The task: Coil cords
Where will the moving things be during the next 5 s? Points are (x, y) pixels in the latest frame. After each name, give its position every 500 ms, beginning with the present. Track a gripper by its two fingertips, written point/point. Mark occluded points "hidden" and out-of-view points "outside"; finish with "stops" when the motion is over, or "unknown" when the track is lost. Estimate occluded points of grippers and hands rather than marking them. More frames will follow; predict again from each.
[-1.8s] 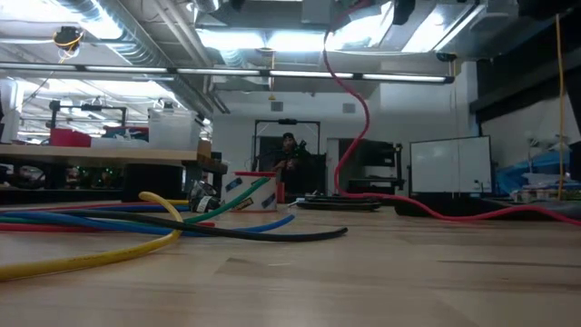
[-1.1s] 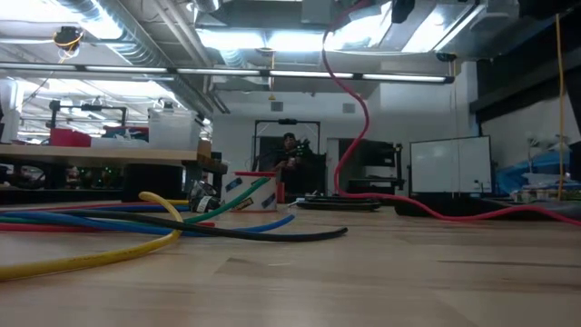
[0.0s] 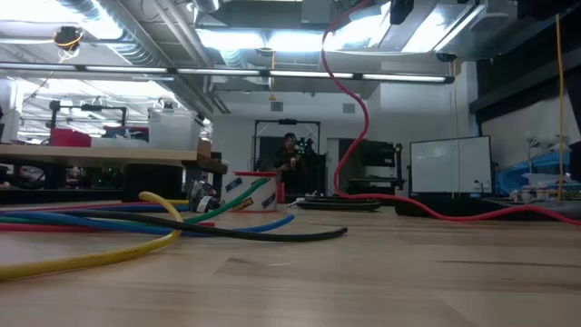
red cord: (336, 182) (336, 182) (335, 180) (327, 168) (318, 157) (318, 159) (321, 160) stops

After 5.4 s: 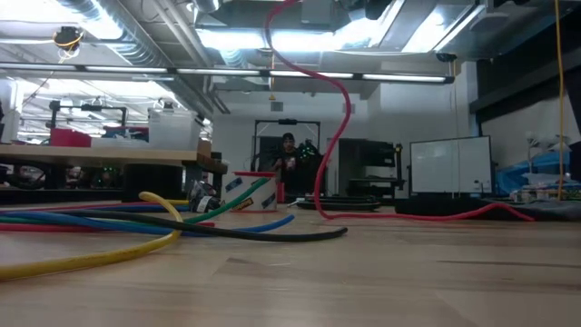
robot's left gripper: outside outside outside outside outside outside (297, 64)/(301, 57) (311, 79)/(320, 71) (210, 45)/(212, 39) (250, 32)/(250, 20) (319, 48)/(323, 41)

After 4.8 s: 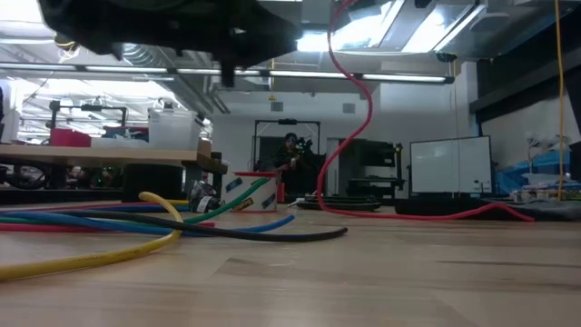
red cord: (326, 161) (324, 160) (324, 158) (323, 157) (322, 157) (323, 156) (323, 156) (323, 156) (322, 157) (318, 157) (311, 154)
robot's left gripper: (302, 44)/(306, 36) (327, 56)/(331, 50) (335, 43)/(339, 36) (336, 40)/(341, 33) (335, 59)/(340, 52) (335, 56)/(340, 49) (339, 45)/(343, 37) (339, 45)/(341, 41) (339, 46)/(340, 45) (321, 71)/(321, 71) (310, 51)/(310, 51)
robot's right gripper: outside outside outside outside outside outside outside outside outside outside (382, 33)/(382, 34)

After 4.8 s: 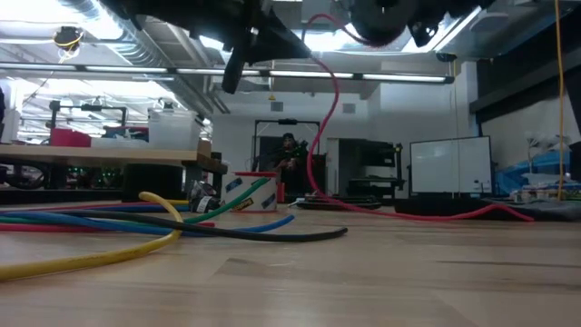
red cord: (310, 154) (312, 153) (310, 154) (320, 145) (327, 134) (325, 133) (330, 133) (321, 143) (317, 147) (345, 144) (373, 141)
black spool: (379, 14) (365, 63) (361, 76) (347, 59) (334, 49) (324, 29) (317, 15) (323, 8) (350, 2) hidden hidden
robot's left gripper: (310, 53)/(310, 53) (311, 50)/(311, 50) (308, 63)/(308, 63) (317, 42)/(317, 42) (331, 21)/(331, 21) (327, 22)/(327, 22) (342, 18)/(342, 18) (338, 40)/(338, 40) (333, 53)/(333, 53) (330, 61)/(336, 53) (349, 73)/(356, 62)
robot's right gripper: (388, 14)/(388, 14) (372, 63)/(372, 63) (369, 75)/(369, 75) (357, 57)/(357, 58) (345, 47)/(345, 47) (337, 26)/(337, 26) (328, 15)/(328, 15) (332, 4)/(332, 4) outside outside outside

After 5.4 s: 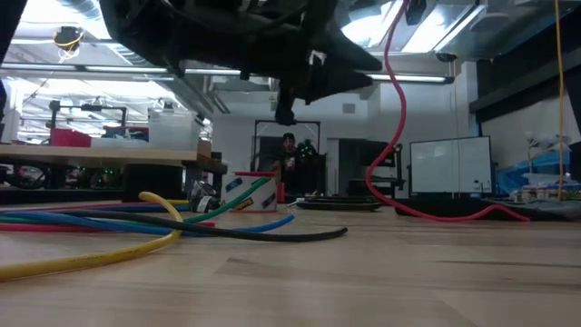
red cord: (396, 138) (415, 136) (434, 134) (438, 133) (426, 133) (411, 133) (408, 134) (407, 137) (409, 136) (409, 135) (386, 144)
robot's left gripper: (373, 78)/(381, 66) (379, 69)/(386, 55) (382, 62)/(389, 49) (386, 56)/(393, 42) (387, 54)/(393, 40) (387, 54)/(394, 39) (388, 51)/(389, 50) (387, 61)/(388, 60) (382, 74)/(392, 55) (392, 55)/(397, 45) (391, 74)/(392, 72)

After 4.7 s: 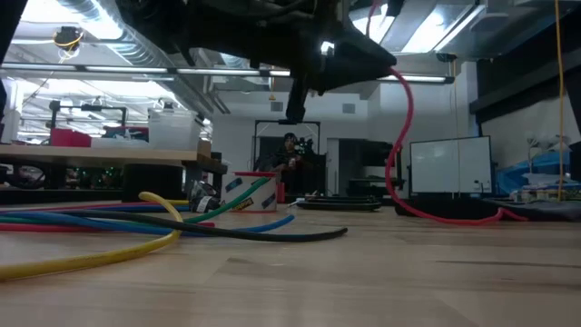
red cord: (400, 139) (376, 148) (352, 156) (330, 151) (329, 148) (311, 154) (296, 161) (288, 166) (299, 156) (324, 139) (351, 123)
black spool: (358, 1) (363, 1) (368, 1) (385, 42) (383, 84) (376, 98) (371, 83) (364, 57) (372, 79) (371, 91) (350, 87)
robot's left gripper: (390, 72)/(394, 65) (388, 84)/(389, 83) (349, 112)/(350, 112) (321, 112)/(321, 112) (338, 90)/(338, 90) (311, 125)/(311, 125) (293, 136)/(293, 136) (294, 142)/(294, 142) (296, 128)/(296, 128) (328, 80)/(328, 80) (352, 40)/(352, 40)
robot's right gripper: outside outside outside (397, 42)/(397, 42) (384, 97)/(384, 97) (383, 94)/(383, 95) (382, 96)/(382, 96) (370, 58)/(370, 58) (382, 86)/(382, 86) (383, 97)/(383, 97) (358, 73)/(358, 73)

